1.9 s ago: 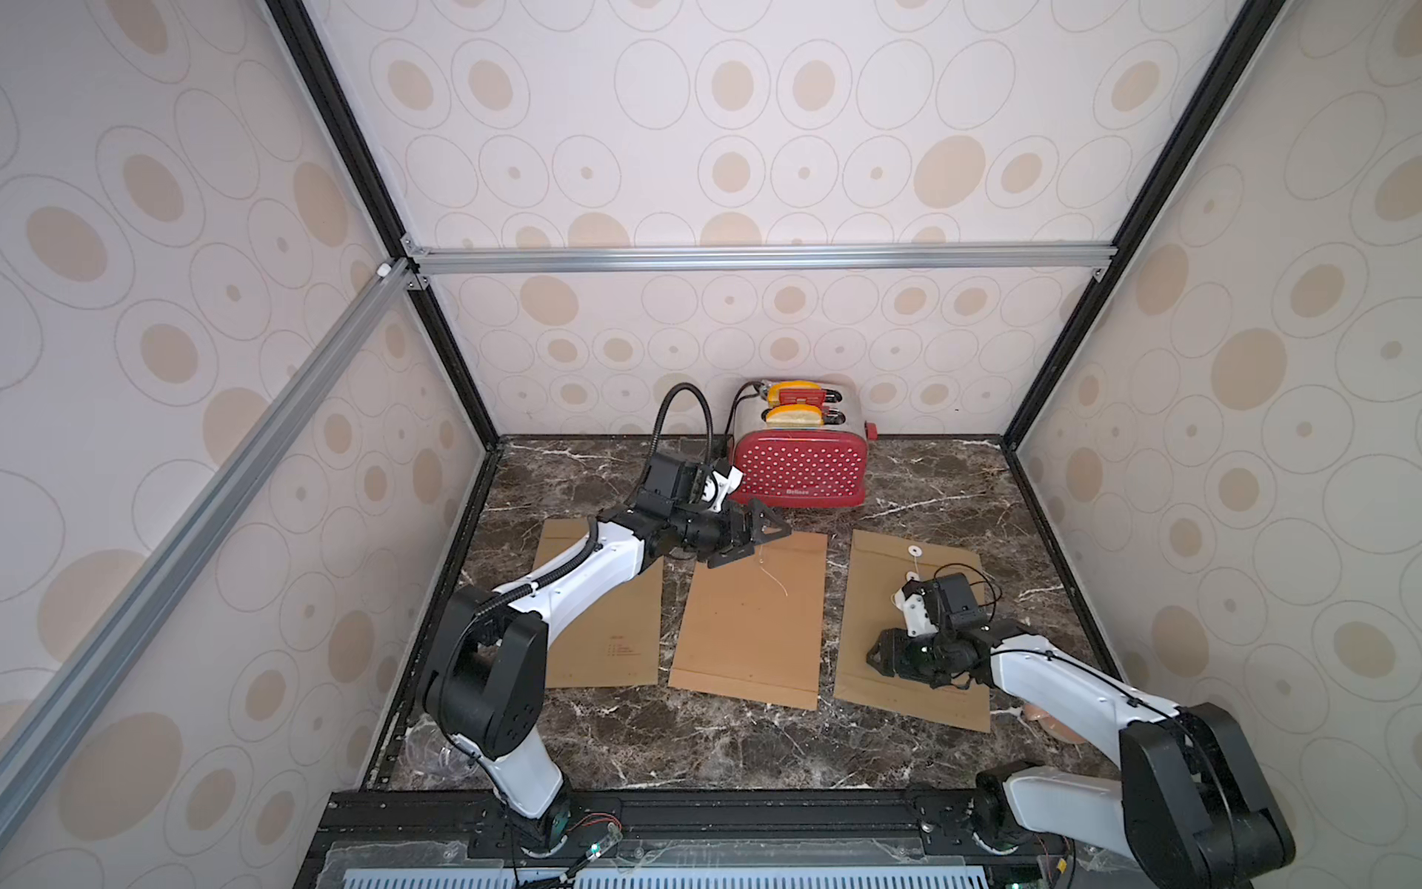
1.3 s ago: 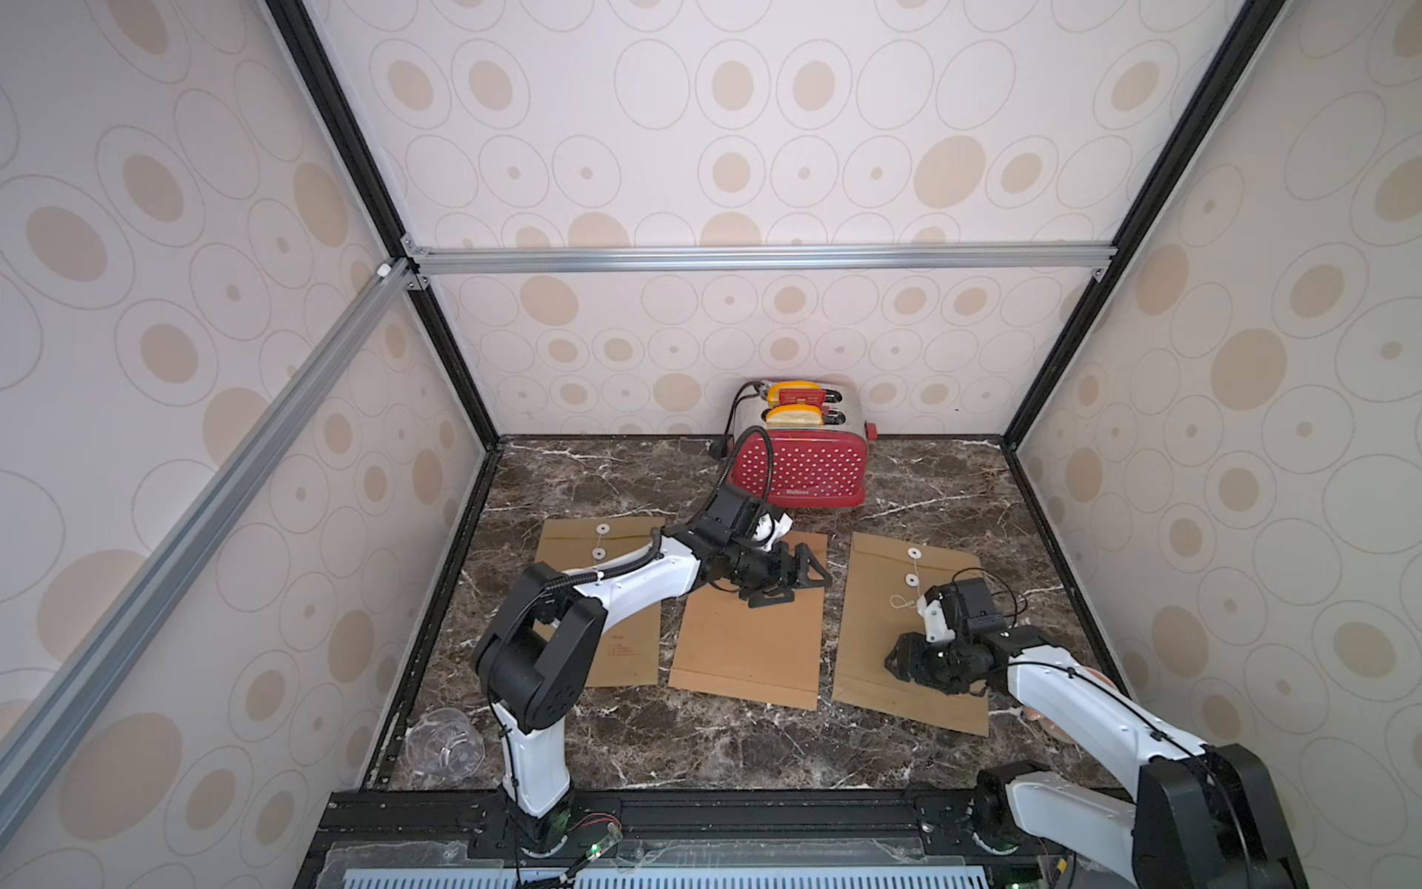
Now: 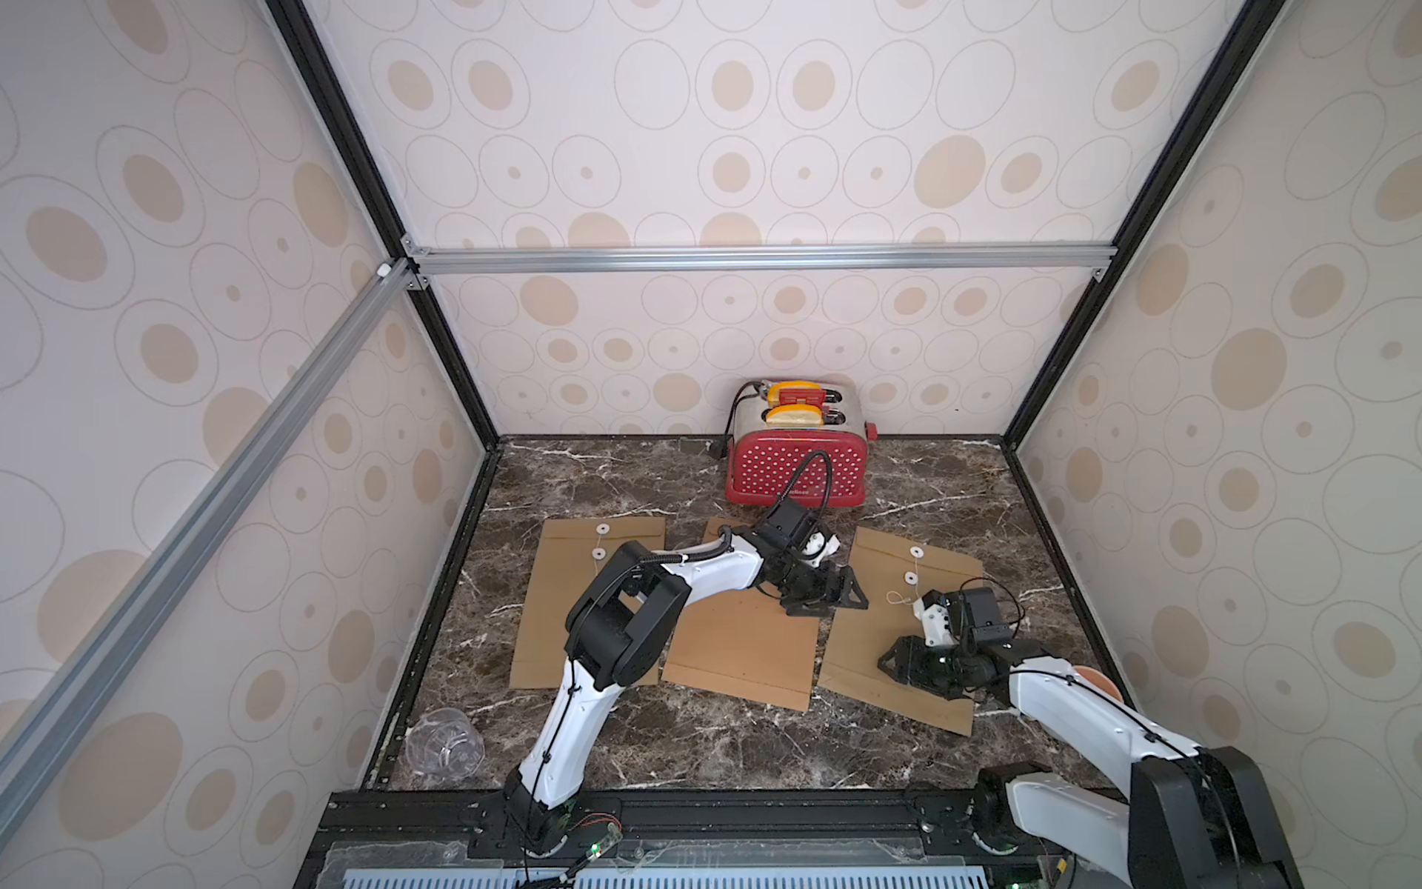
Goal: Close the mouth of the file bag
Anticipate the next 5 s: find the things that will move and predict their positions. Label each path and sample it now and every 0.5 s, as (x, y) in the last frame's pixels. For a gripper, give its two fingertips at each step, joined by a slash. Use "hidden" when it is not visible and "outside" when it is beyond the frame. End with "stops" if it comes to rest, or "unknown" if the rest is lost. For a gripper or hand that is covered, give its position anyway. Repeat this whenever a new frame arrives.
brown file bag with string closure: (909, 627) (911, 631) (907, 623) (911, 622) (917, 625) (895, 614) (855, 593) (818, 536) (827, 502) (836, 500) (839, 500)
robot's left gripper: (829, 614)/(866, 606) (828, 617)/(864, 610) (833, 625)/(860, 618) (844, 623)/(858, 620) (851, 624)/(853, 624) (857, 608)/(859, 608) (816, 596)/(817, 596) (767, 560)/(768, 560) (762, 540)/(763, 540) stops
robot's right gripper: (880, 664)/(902, 673) (886, 675)/(909, 685) (882, 667)/(903, 677) (883, 666)/(903, 676) (881, 665)/(901, 675) (885, 637)/(903, 644) (893, 625)/(913, 630) (917, 568)/(938, 573) (942, 505)/(950, 515) (918, 469)/(919, 473) (910, 469)/(910, 470)

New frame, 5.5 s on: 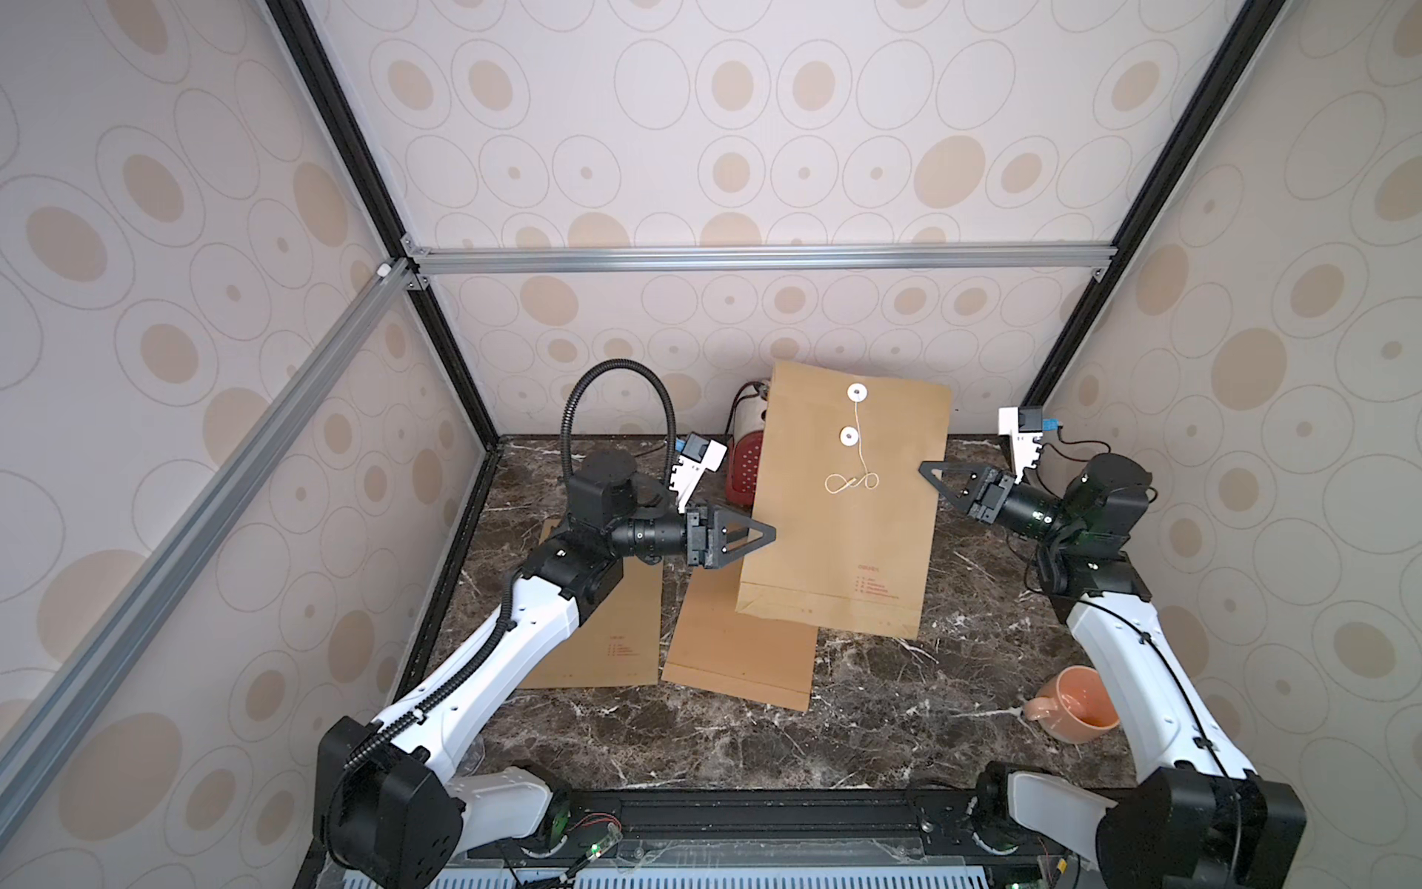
brown file bag with string closure: (842, 500) (862, 505) (853, 505) (840, 511) (800, 500) (800, 501) (805, 513) (799, 517) (803, 515) (805, 510) (809, 496)
robot's left gripper: (759, 523)/(772, 533) (762, 481)/(782, 487) (769, 474)/(782, 481) (773, 481)/(774, 481) (759, 489)/(760, 490) (765, 502)/(766, 504) (765, 515)/(767, 517) (763, 519)/(764, 521) (763, 519)/(765, 522) (762, 517)/(763, 520) (756, 501)/(757, 503)
robot's right gripper: (920, 467)/(920, 467) (933, 475)/(933, 475) (929, 474)/(929, 474) (920, 479)/(920, 478) (943, 500)/(961, 488) (874, 520)/(888, 500) (848, 515)/(861, 492) (829, 515)/(839, 494) (819, 524)/(826, 505) (810, 545)/(815, 527) (807, 563)/(811, 549)

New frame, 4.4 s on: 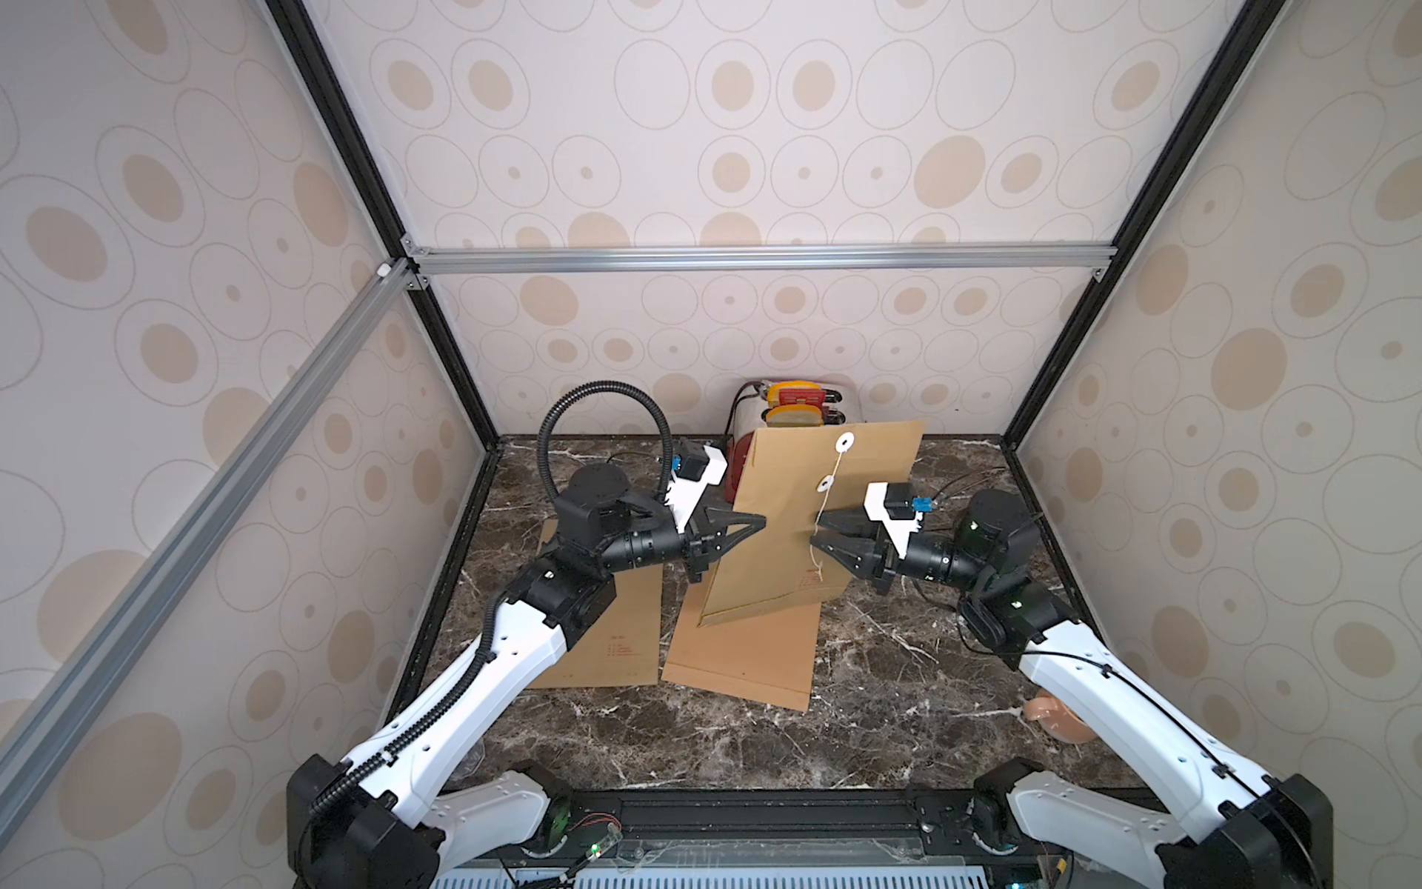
brown file bag with string closure: (804, 513) (809, 498) (811, 489) (811, 478) (813, 473) (808, 480) (788, 499) stops
robot's left gripper: (763, 519)/(764, 522) (759, 504)/(760, 506) (753, 494)/(754, 496) (752, 487)/(753, 489) (752, 482)/(754, 484) (757, 489)/(758, 491) (745, 511)/(746, 514) stops
robot's right gripper: (811, 538)/(816, 520) (807, 560)/(811, 545) (813, 567)/(816, 559) (822, 567)/(823, 564) (829, 567)/(829, 566) (842, 568)/(845, 562) (817, 564)/(828, 543) (791, 555)/(801, 532) (811, 553)/(825, 529) (792, 554)/(803, 532) (792, 544)/(797, 534)

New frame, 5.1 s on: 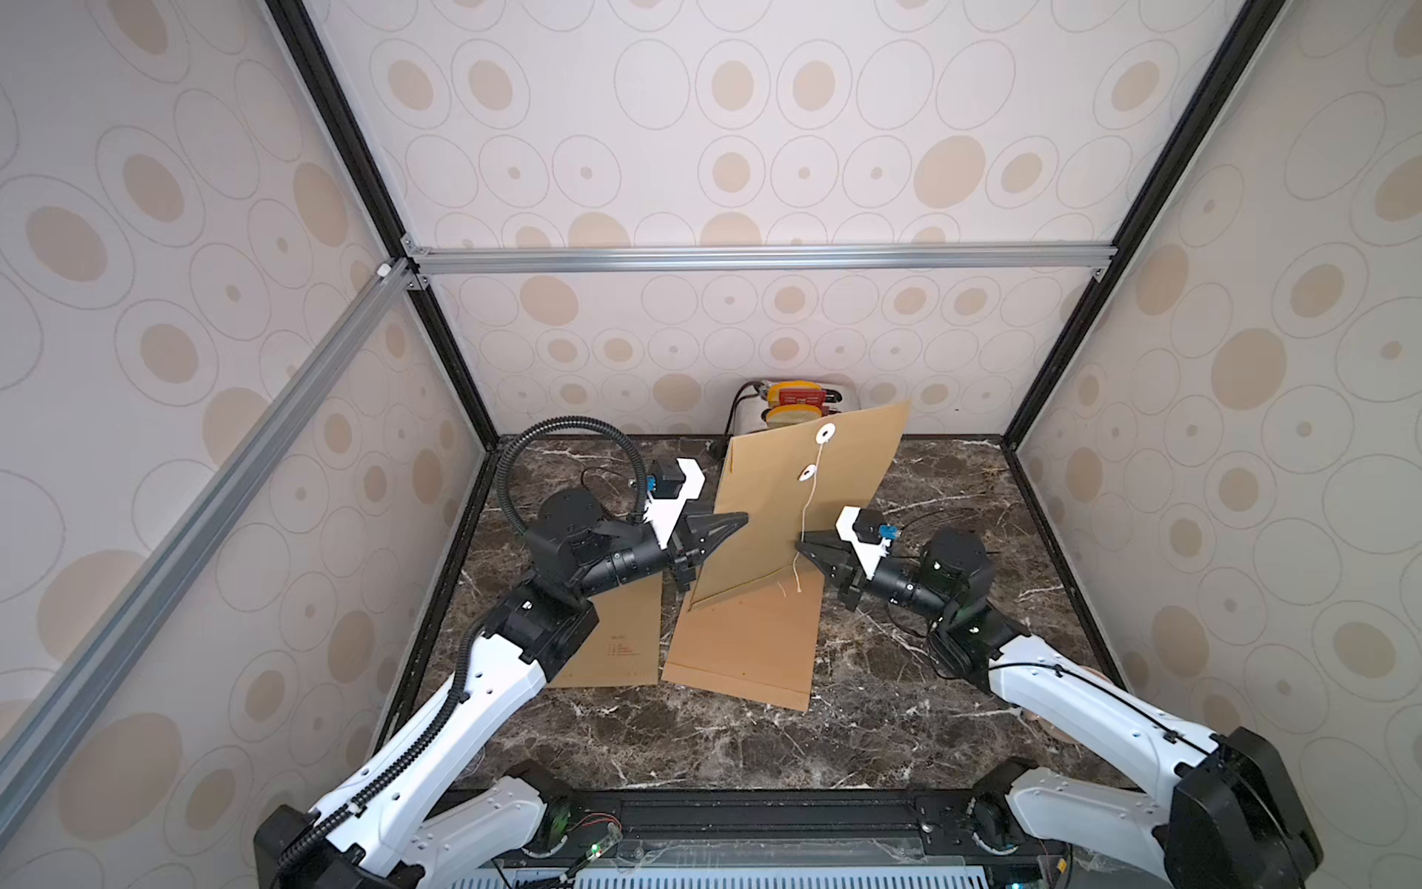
brown file bag with string closure: (787, 498) (798, 493) (804, 493) (811, 493) (812, 493) (808, 495) (806, 498) (815, 507) (813, 513) stops
robot's right gripper: (796, 544)/(799, 538) (804, 543)/(805, 543) (798, 548)/(798, 547) (788, 553)/(788, 553) (779, 556)/(779, 556) (792, 551)/(792, 550) (821, 542)/(821, 542) (884, 514)/(885, 514) (907, 487)/(908, 487) (906, 485)/(906, 485) (912, 460)/(913, 459)

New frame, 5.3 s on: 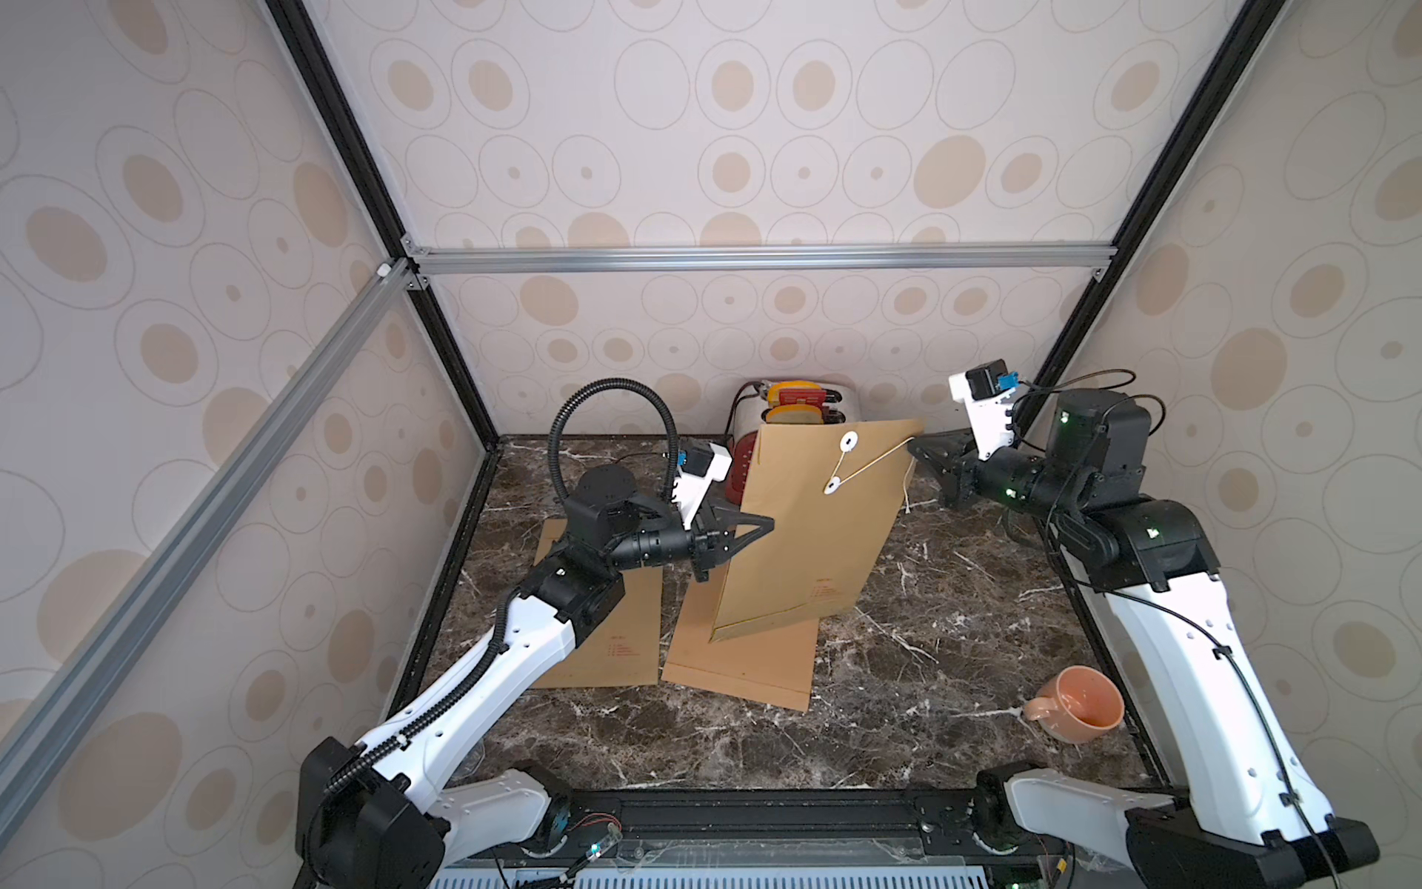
brown file bag with string closure: (807, 525) (807, 527) (807, 527) (809, 526) (813, 524) (817, 521) (820, 516) (827, 507) (831, 506) (831, 512) (829, 519)
robot's right gripper: (911, 443)/(911, 443) (904, 439)/(905, 439) (870, 442)/(870, 442) (842, 439)/(842, 439) (820, 451)/(821, 451) (786, 482)/(786, 482) (782, 499)/(783, 499) (825, 532)/(826, 531) (835, 537)/(835, 536) (892, 504)/(892, 504) (891, 483)/(892, 483)

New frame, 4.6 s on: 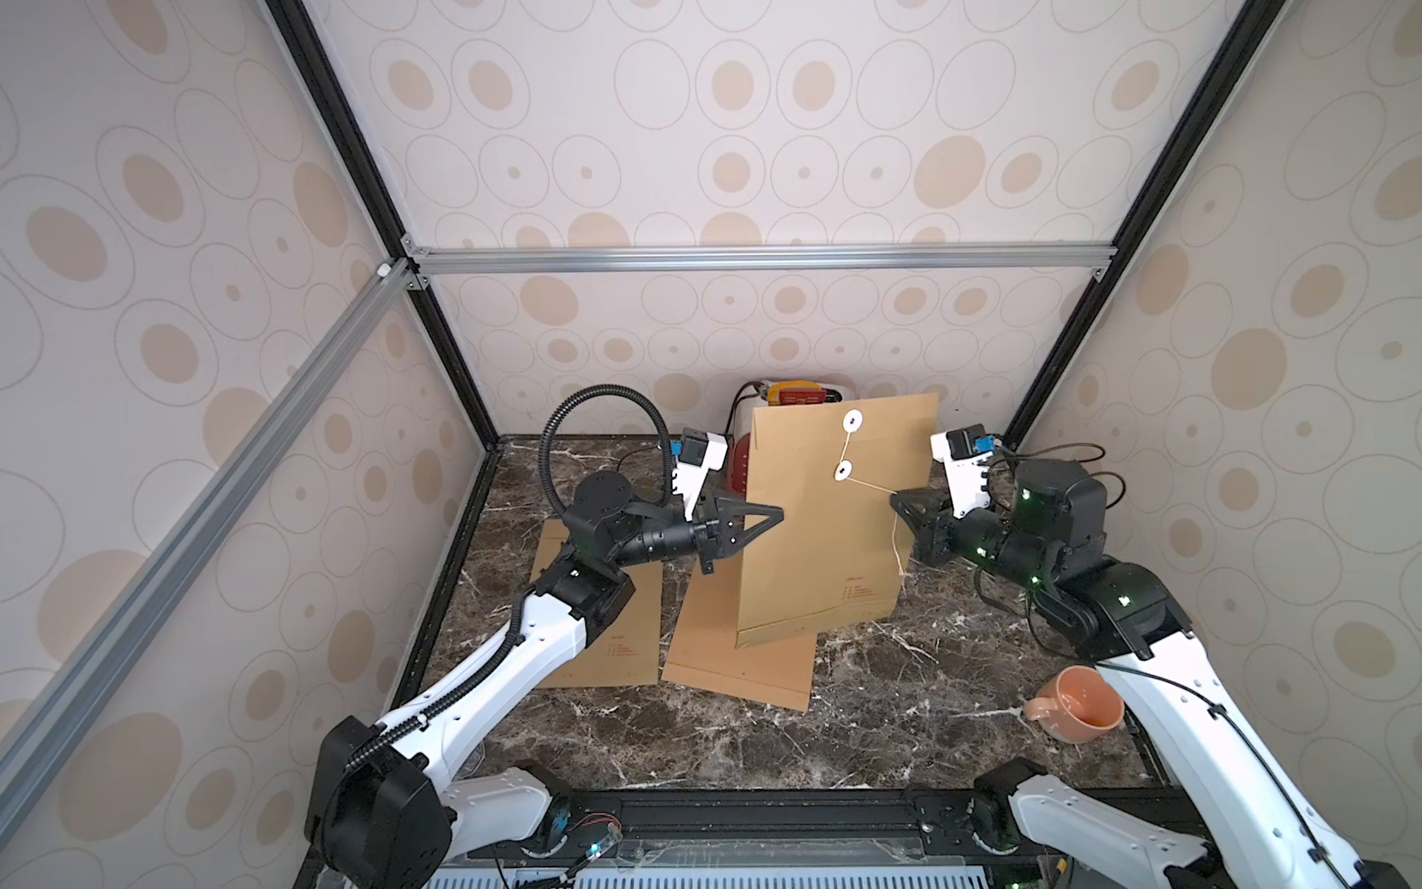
robot's right gripper: (894, 498)/(895, 498) (891, 483)/(892, 483) (901, 460)/(902, 460) (878, 459)/(878, 459) (858, 464)/(858, 464) (830, 467)/(830, 467) (827, 493)/(827, 493) (834, 504)/(834, 504) (838, 513)/(838, 513) (828, 513)/(829, 513) (813, 523)/(813, 522)

